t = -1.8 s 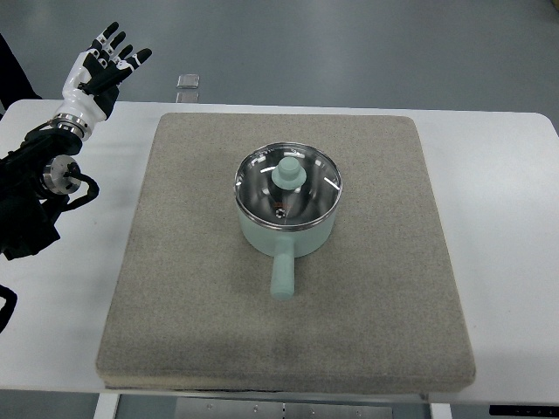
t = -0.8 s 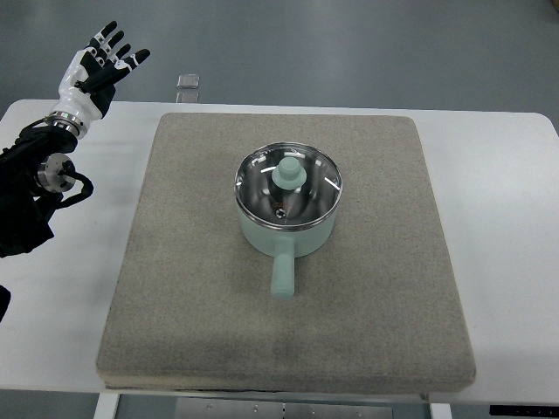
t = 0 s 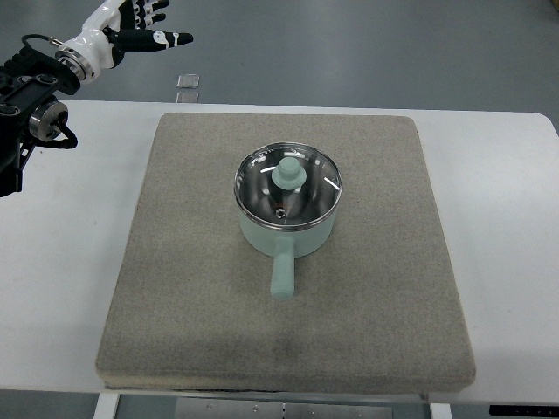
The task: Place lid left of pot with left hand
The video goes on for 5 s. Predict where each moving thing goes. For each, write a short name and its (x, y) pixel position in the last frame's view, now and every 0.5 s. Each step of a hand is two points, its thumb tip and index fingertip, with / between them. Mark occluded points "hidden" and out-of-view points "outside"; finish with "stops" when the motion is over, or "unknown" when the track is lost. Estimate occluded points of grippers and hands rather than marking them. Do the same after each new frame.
black and white robot hand: (191, 38)/(160, 0) (244, 75)/(244, 5) (243, 111)/(283, 51) (243, 148)/(321, 97) (237, 169)/(318, 133) (235, 175)/(317, 147) (241, 177)/(321, 149) (247, 180)/(327, 152) (248, 183)/(328, 158) (248, 181)/(328, 157) (256, 178)/(336, 152)

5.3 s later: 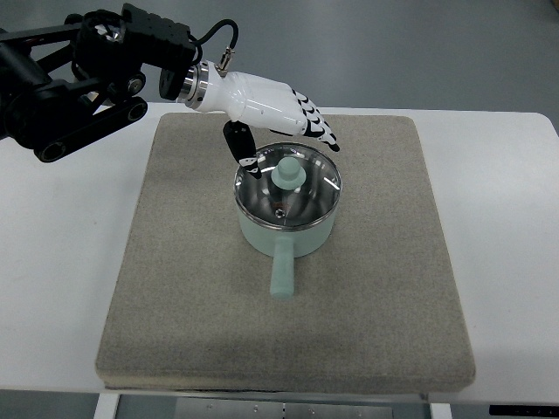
glass lid with mint knob: (288, 185) (288, 185) (288, 185) (288, 185) (286, 185) (287, 181) (277, 168) (249, 142) (189, 118) (181, 142) (173, 166)
black and white robot hand: (259, 177)/(338, 150) (259, 178)/(337, 151) (264, 181)/(322, 165) (275, 175)/(303, 172) (276, 174)/(300, 173) (277, 171)/(301, 168) (267, 157)/(290, 153) (239, 131)/(261, 124) (178, 108)/(198, 99) (171, 132)/(191, 124) (164, 156)/(184, 149)

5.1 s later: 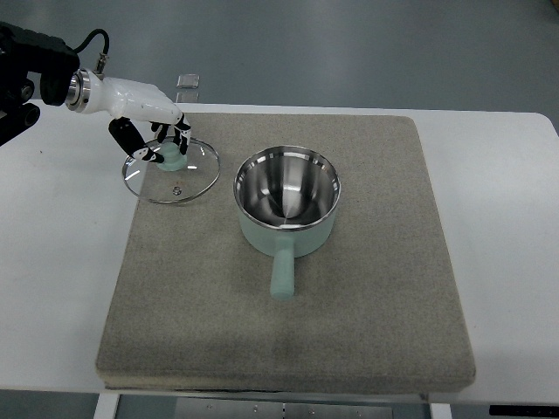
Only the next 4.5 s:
glass lid with mint knob: (171, 170) (183, 178) (188, 174) (185, 179) (187, 181) stops
black and white robot hand: (162, 160)/(183, 154) (175, 168)/(194, 161) (179, 165)/(199, 158) (176, 161)/(196, 148) (173, 117)/(197, 74) (171, 71)/(177, 17) (169, 48)/(143, 7) (161, 57)/(135, 20) (152, 45)/(121, 18) (154, 43)/(112, 17)

